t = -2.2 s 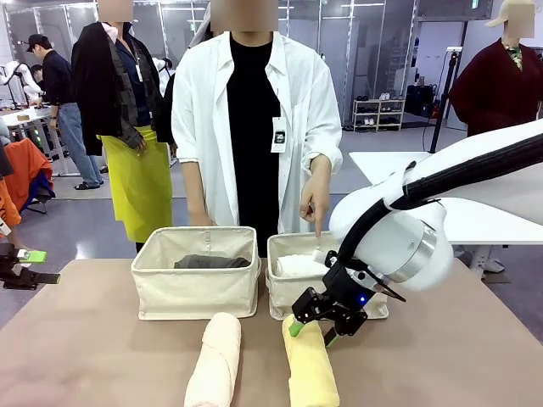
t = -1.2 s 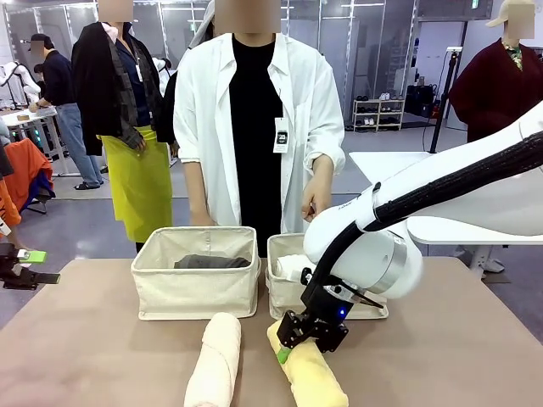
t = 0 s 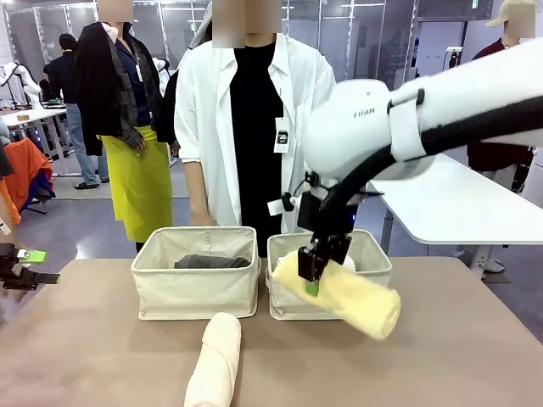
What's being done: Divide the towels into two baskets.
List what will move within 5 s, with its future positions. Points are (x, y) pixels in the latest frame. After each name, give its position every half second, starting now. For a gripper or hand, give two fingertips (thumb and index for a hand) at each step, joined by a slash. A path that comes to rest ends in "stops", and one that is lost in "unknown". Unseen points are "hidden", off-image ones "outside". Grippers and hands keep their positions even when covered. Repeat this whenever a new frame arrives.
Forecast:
rolled yellow towel: (337, 293) (364, 266) (368, 269) (348, 248) (333, 240) (317, 257) (310, 269) stops
hand on the right: (305, 217)/(321, 237) (305, 216)/(321, 237) (305, 216)/(322, 237) (305, 216)/(320, 236) (304, 216)/(318, 236) (303, 221)/(314, 239) (302, 228)/(311, 243) (302, 235)/(311, 247) (299, 237)/(308, 248) stops
robot's right gripper: (321, 292)/(310, 298) (341, 272)/(344, 283) (344, 276)/(346, 286) (329, 252)/(332, 260) (316, 239)/(318, 247) (311, 243)/(315, 259) (315, 238)/(318, 255) (312, 241)/(316, 258) (312, 240)/(315, 257) (343, 237)/(341, 249) (402, 276)/(391, 269)

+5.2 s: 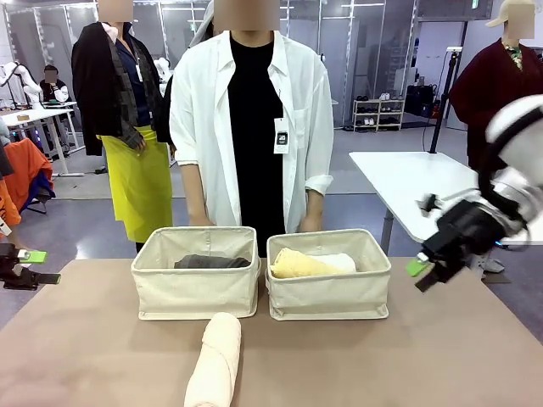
hand on the left: (212, 236)/(205, 248) (214, 235)/(207, 247) (221, 232)/(213, 245) (225, 221)/(216, 234) (226, 205)/(214, 217) (218, 222)/(206, 239) (216, 220)/(203, 239) (212, 220)/(201, 240) stops
hand on the right: (299, 237)/(306, 249) (300, 237)/(308, 249) (305, 236)/(312, 248) (317, 235)/(323, 246) (335, 233)/(341, 245) (337, 232)/(343, 244) (333, 233)/(339, 245) (321, 234)/(328, 245) (310, 234)/(318, 246) (303, 234)/(312, 246) (305, 235)/(312, 247)
robot's left gripper: (46, 261)/(59, 279) (47, 261)/(59, 279) (47, 261)/(59, 279) (47, 261)/(59, 279) (47, 261)/(59, 279) (56, 257)/(69, 275) (133, 250)/(129, 269) (183, 276)/(166, 285) (196, 297)/(171, 304) (194, 296)/(169, 304) (210, 327)/(178, 339)
robot's right gripper: (424, 292)/(415, 273) (533, 320)/outside outside outside stops

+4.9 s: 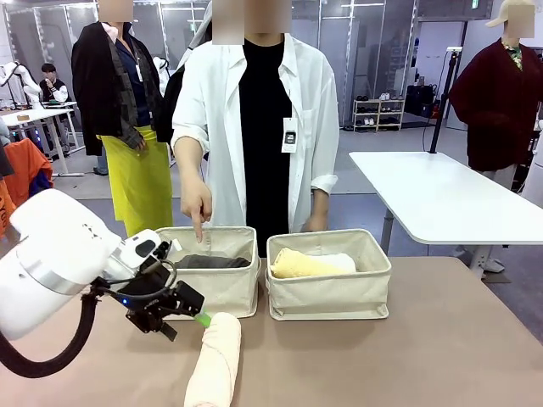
rolled pale pink towel: (215, 364) (215, 364) (215, 364) (214, 363) (210, 357) (193, 337) (176, 317) (171, 313) (175, 296) (191, 254) (202, 239)
robot's left gripper: (208, 321)/(177, 332) (225, 342)/(189, 355) (243, 355)/(205, 369) (242, 363)/(213, 371) (235, 351)/(214, 357) (207, 318)/(187, 314) (193, 329)/(186, 310) (182, 328)/(179, 307) (181, 307)/(181, 287) (193, 254)/(197, 238) (206, 252)/(211, 232)

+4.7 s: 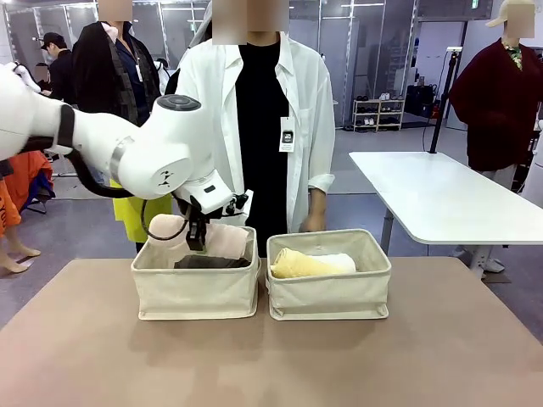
hand on the left: (207, 220)/(199, 237) (208, 224)/(201, 237) (212, 233)/(205, 246) stops
robot's left gripper: (203, 250)/(207, 235) (206, 254)/(211, 233) (205, 251)/(208, 227) (206, 252)/(210, 228) (205, 251)/(209, 227) (181, 236)/(183, 215) (75, 252)/(84, 246) outside/(1, 291) outside stops

